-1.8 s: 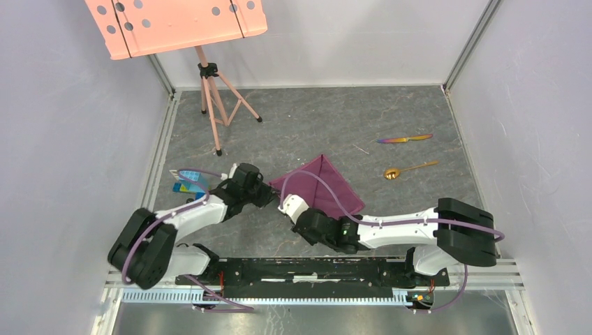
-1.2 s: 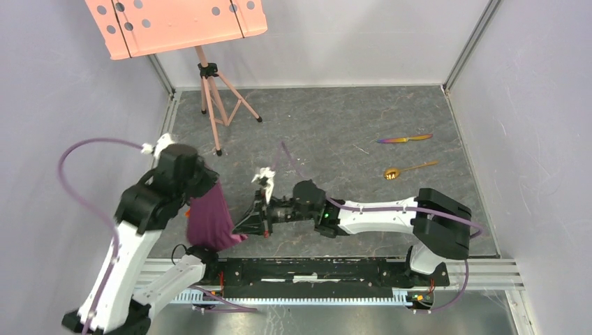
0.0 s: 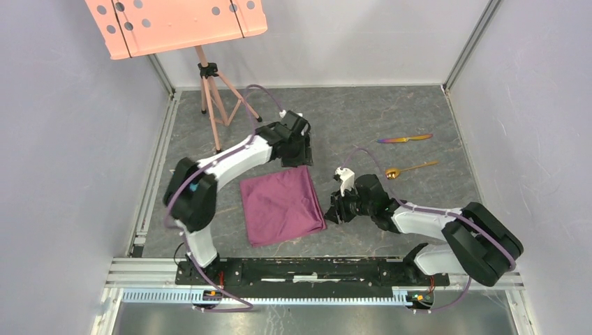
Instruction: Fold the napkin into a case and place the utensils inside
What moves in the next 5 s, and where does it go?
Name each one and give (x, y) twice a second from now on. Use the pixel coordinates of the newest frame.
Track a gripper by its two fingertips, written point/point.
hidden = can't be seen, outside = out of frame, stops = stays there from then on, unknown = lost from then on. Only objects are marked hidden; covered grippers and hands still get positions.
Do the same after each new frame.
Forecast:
purple cloth napkin: (281, 206) (281, 208) (280, 208) (279, 208) (290, 209) (290, 209) (290, 209) (295, 206) (303, 202) stops
robot's left gripper: (298, 165)/(312, 164) (280, 193)/(296, 192) (276, 203)/(292, 201) (276, 201)/(291, 198) (275, 201)/(291, 199) (257, 196)/(274, 189) (255, 195)/(271, 188) (256, 194)/(272, 187) (259, 191)/(275, 184) (228, 170)/(250, 159) (209, 175)/(231, 164)
robot's right gripper: (324, 217)/(330, 212) (317, 223)/(328, 215) (312, 227)/(324, 220) (315, 229)/(319, 227) (333, 221)/(333, 221) (323, 215)/(333, 207) (323, 214)/(332, 208) (337, 213)/(340, 211) (346, 205)/(356, 198) (294, 223)/(307, 211) (279, 239)/(288, 230)

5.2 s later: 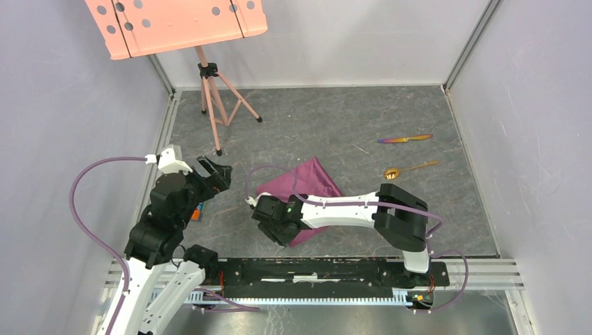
purple cloth napkin: (302, 202) (302, 200) (302, 199) (302, 196) (303, 193) (305, 192) (308, 194) (315, 192) (320, 190) (311, 195) (303, 199)
robot's left gripper: (207, 176)/(230, 166) (206, 177)/(229, 167) (207, 177)/(230, 167) (235, 192)/(255, 180) (260, 203)/(271, 189) (264, 196)/(269, 188) (267, 189)/(267, 189) (277, 179)/(277, 179) (285, 174)/(285, 174) (269, 184)/(269, 184) (264, 185)/(264, 185)
robot's right gripper: (282, 243)/(292, 232) (286, 244)/(295, 234) (291, 234)/(291, 234) (297, 231)/(297, 231) (301, 226)/(301, 226) (302, 225)/(302, 225) (305, 231)/(305, 231) (314, 227)/(314, 227) (320, 223)/(320, 223) (311, 231)/(311, 231) (304, 233)/(304, 233)

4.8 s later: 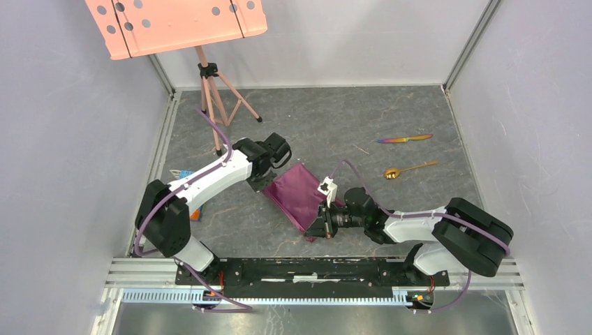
robot's left gripper: (261, 186)/(261, 186) (270, 182)/(270, 182) (274, 185)/(274, 185) (274, 183)/(274, 183) (275, 183)/(275, 183) (271, 180)/(288, 171) (272, 180)/(272, 179) (273, 183)/(273, 183) stops
robot's right gripper: (304, 234)/(304, 234) (309, 229)/(309, 229) (312, 230)/(313, 229) (308, 224)/(318, 211) (304, 214)/(312, 204) (311, 211)/(311, 211) (313, 211)/(313, 211) (313, 211)/(313, 211) (291, 202)/(296, 196) (271, 207)/(273, 205) (277, 213)/(280, 209)

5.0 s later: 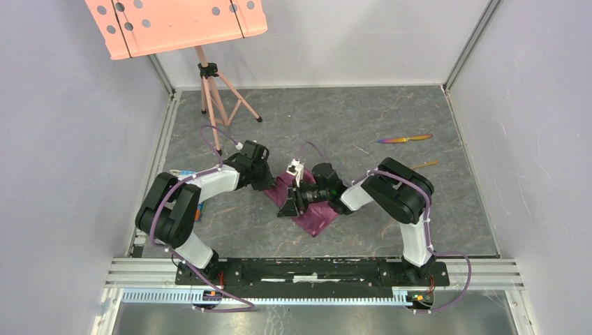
robot's left gripper: (275, 184)/(275, 184) (275, 184)/(275, 184) (279, 185)/(279, 185) (283, 184)/(283, 184) (283, 180)/(284, 179) (268, 191)/(282, 186) (272, 194)/(286, 188) (281, 168)/(300, 165) (314, 219)/(333, 226) (326, 227)/(337, 232) (326, 229)/(335, 234)
robot's right gripper: (278, 214)/(281, 210) (295, 225)/(297, 220) (307, 236)/(308, 231) (305, 232)/(307, 227) (309, 235)/(311, 229) (327, 184)/(339, 178) (333, 198)/(343, 195) (331, 210)/(346, 205) (364, 190)/(385, 192) (362, 198)/(382, 199) (360, 198)/(380, 199)

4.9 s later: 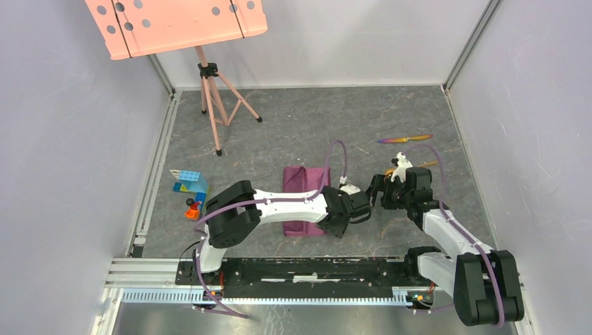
robot's left gripper: (326, 229)/(335, 234) (324, 229)/(324, 229) (318, 225)/(318, 225) (316, 225)/(316, 225) (316, 225)/(316, 225) (316, 225)/(316, 225) (316, 225)/(325, 229) (300, 188)/(301, 188) (294, 185)/(294, 185) (301, 185)/(301, 185) (304, 185)/(304, 185)
robot's right gripper: (361, 198)/(380, 199) (353, 199)/(369, 199) (332, 204)/(342, 207) (319, 200)/(328, 205) (317, 194)/(324, 199) (317, 191)/(322, 194) (319, 191)/(319, 191) (316, 189)/(316, 189) (317, 186)/(317, 186) (313, 182)/(313, 182) (306, 182)/(306, 182)

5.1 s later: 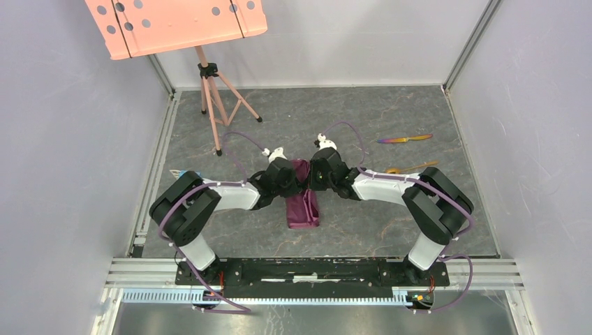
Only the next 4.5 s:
robot's left gripper: (303, 186)/(303, 186) (280, 183)/(290, 179) (289, 186)/(290, 186) (290, 185)/(290, 185) (278, 195)/(289, 191) (281, 201)/(294, 198) stops
robot's right gripper: (306, 182)/(306, 182) (307, 182)/(307, 182) (298, 182)/(298, 182) (293, 183)/(293, 183) (291, 182)/(291, 182) (289, 183)/(289, 183) (290, 184)/(299, 184) (300, 178)/(313, 176) (290, 166)/(300, 165) (273, 169)/(280, 168)

